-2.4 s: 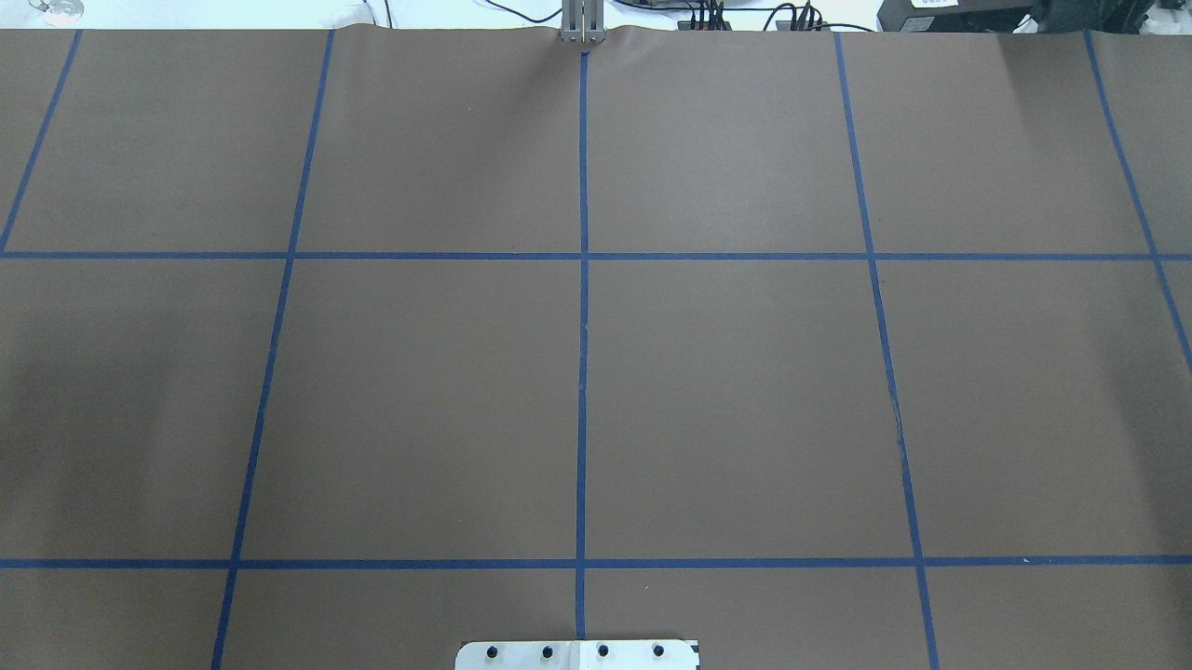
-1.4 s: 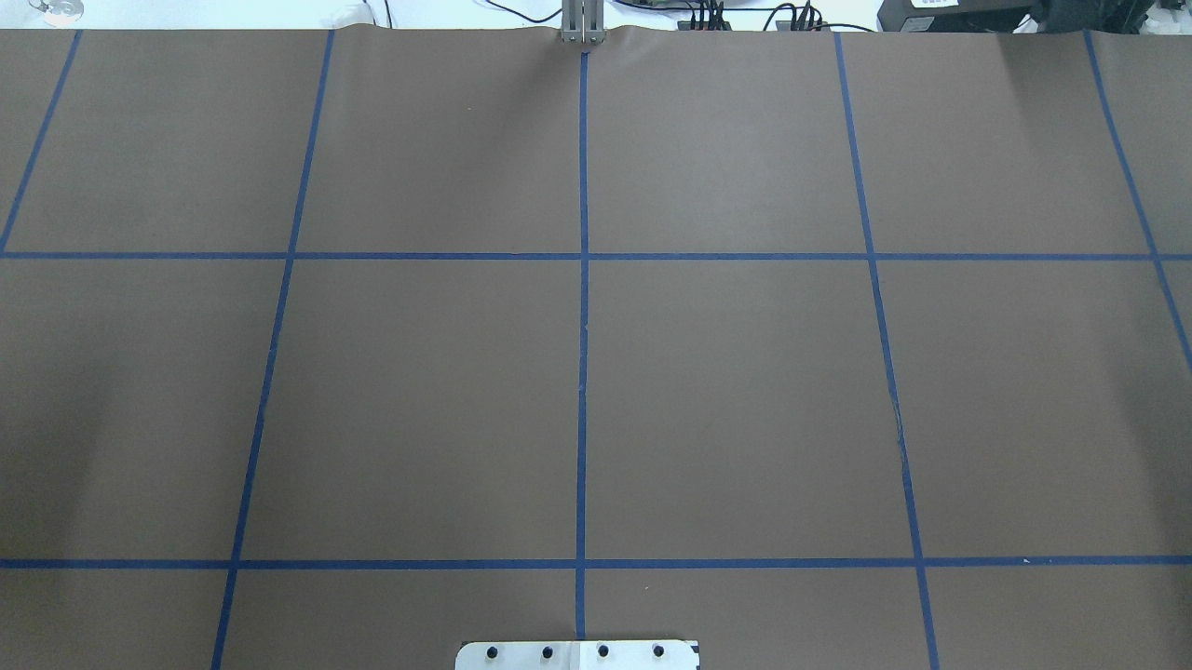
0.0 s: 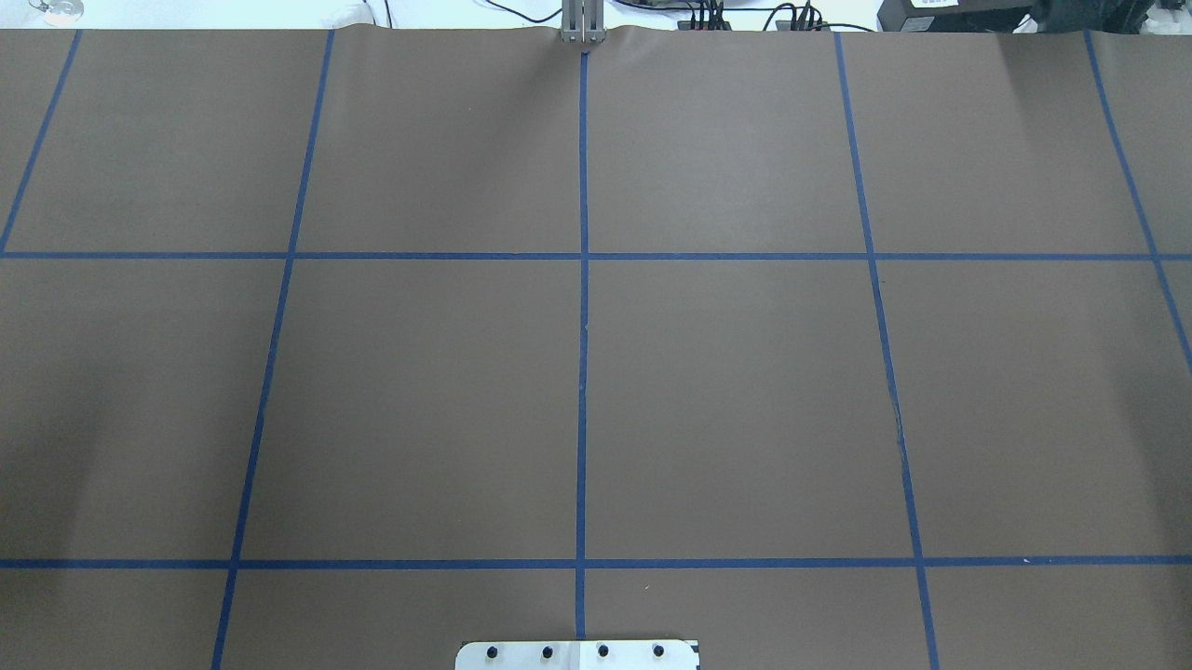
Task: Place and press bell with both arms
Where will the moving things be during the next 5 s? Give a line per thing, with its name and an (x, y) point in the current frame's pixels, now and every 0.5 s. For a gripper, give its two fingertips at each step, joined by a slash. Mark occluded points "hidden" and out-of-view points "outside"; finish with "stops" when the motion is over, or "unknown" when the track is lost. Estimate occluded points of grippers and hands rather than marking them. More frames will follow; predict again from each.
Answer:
light blue call bell: hidden hidden hidden hidden hidden hidden hidden hidden (0, 562) (68, 504) (228, 407)
robot's left gripper: outside outside outside outside outside outside outside outside outside (68, 481)/(121, 490) (235, 382)/(291, 387)

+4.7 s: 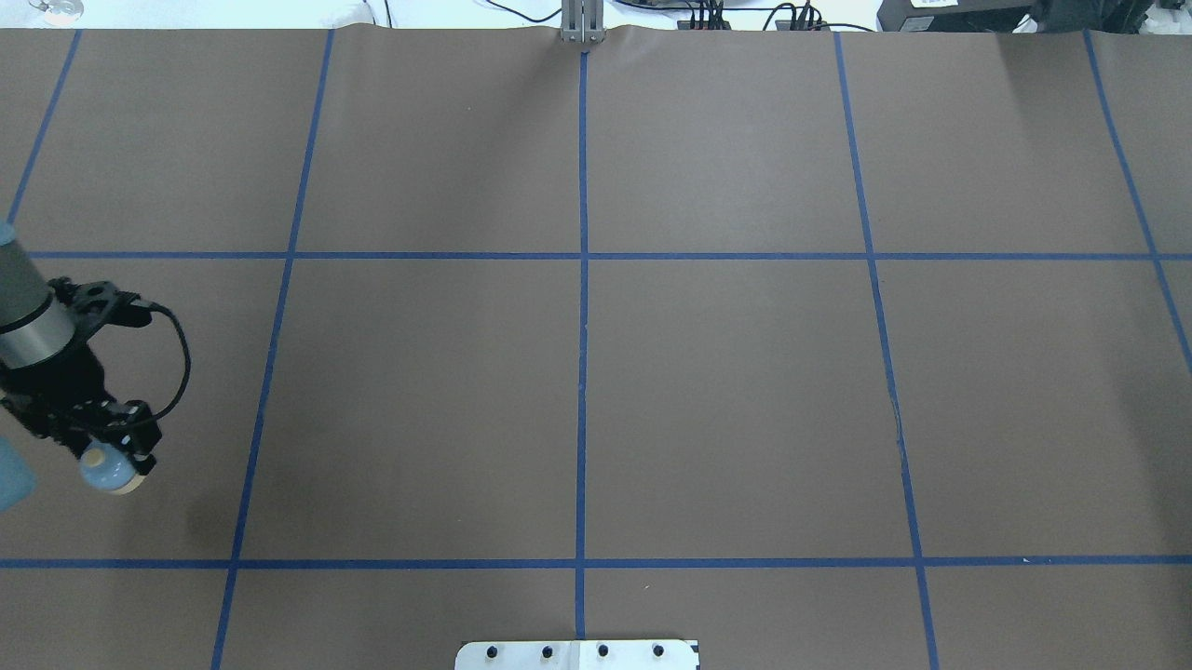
light blue call bell: (112, 467) (316, 361) (518, 298) (576, 308) (583, 314) stops
robot's left gripper: (135, 437)/(189, 444) (327, 349)/(383, 351) (491, 303)/(542, 299) (549, 310)/(597, 306) (557, 321)/(604, 317) (552, 315)/(618, 309) (546, 232)/(618, 225) (407, 196)/(481, 199) (165, 217)/(236, 233) outside outside
robot's right gripper: outside outside outside outside outside outside outside outside (1147, 209)/outside (1004, 170)/(1080, 163) (807, 226)/(888, 224)

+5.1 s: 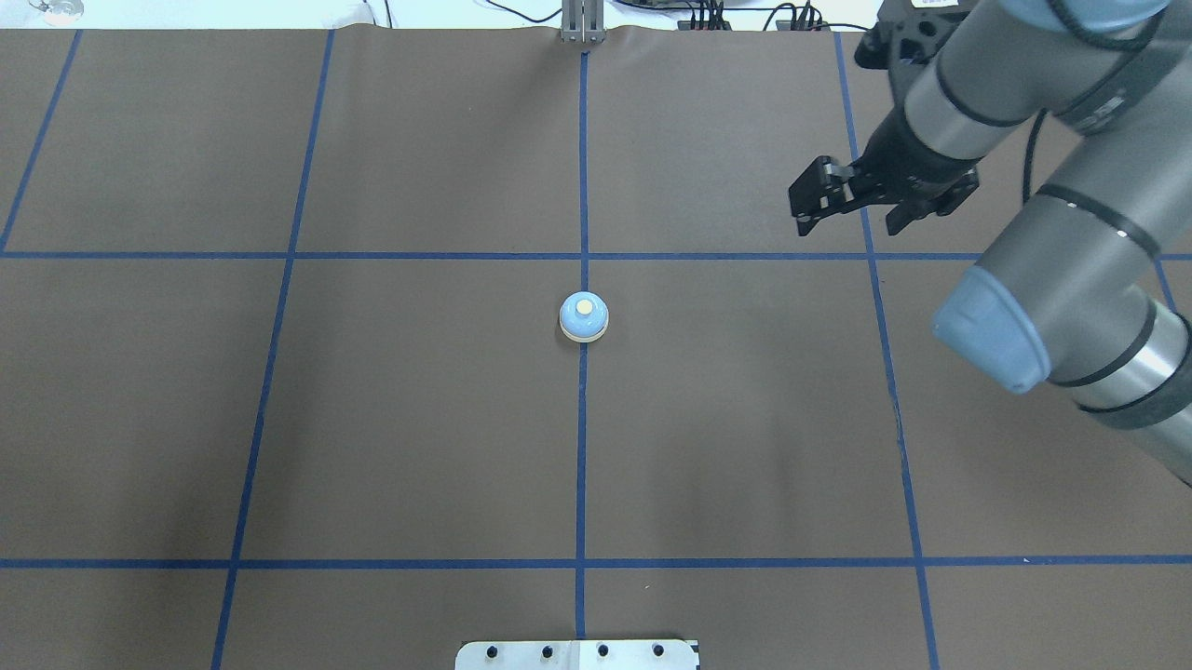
robot's right gripper: (769, 244)/(851, 243) (643, 310)/(725, 312) (540, 312)/(604, 316) (559, 311)/(565, 311) (575, 295)/(575, 295) (584, 296)/(584, 296) (587, 300)/(587, 300) (583, 299)/(583, 299) (581, 268)/(581, 268) (670, 219)/(723, 220) (855, 182)/(926, 171)

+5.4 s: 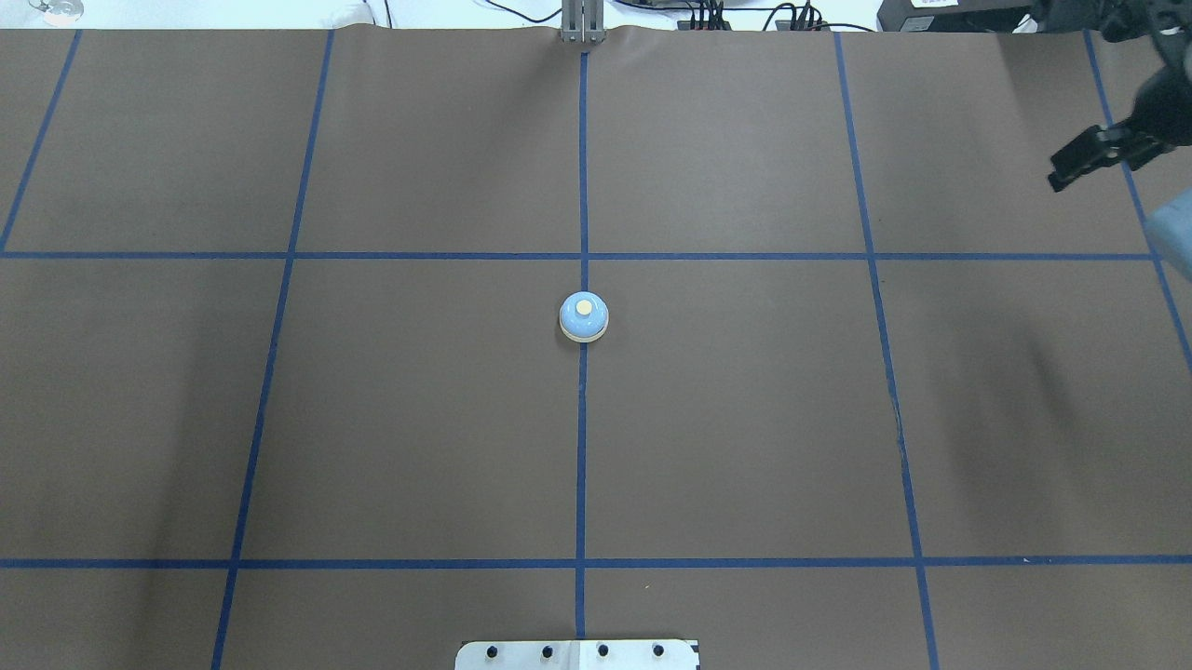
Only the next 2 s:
robot's right gripper: (1055, 185)/(1125, 165) outside outside outside outside

